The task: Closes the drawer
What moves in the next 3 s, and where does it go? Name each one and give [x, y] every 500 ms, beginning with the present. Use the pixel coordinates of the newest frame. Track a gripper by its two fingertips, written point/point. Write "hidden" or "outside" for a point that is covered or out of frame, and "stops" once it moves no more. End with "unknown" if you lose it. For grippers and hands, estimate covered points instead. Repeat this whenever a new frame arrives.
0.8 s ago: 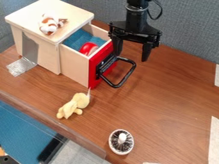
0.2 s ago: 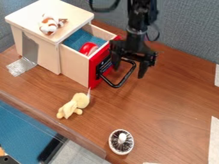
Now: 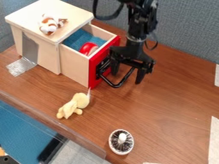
wooden drawer with red front: [91, 56] [91, 56] [93, 58] [77, 49] [64, 42] [62, 42] [61, 41]
red and white round toy: [89, 51] [89, 51] [91, 52] [78, 44] hidden hidden hidden
black robot gripper: [114, 75]/[137, 84] [119, 82]/[132, 88] [122, 85]/[128, 88] [105, 77]/[110, 80] [91, 69]/[97, 72] [85, 68]/[100, 72] [81, 67]/[101, 73]

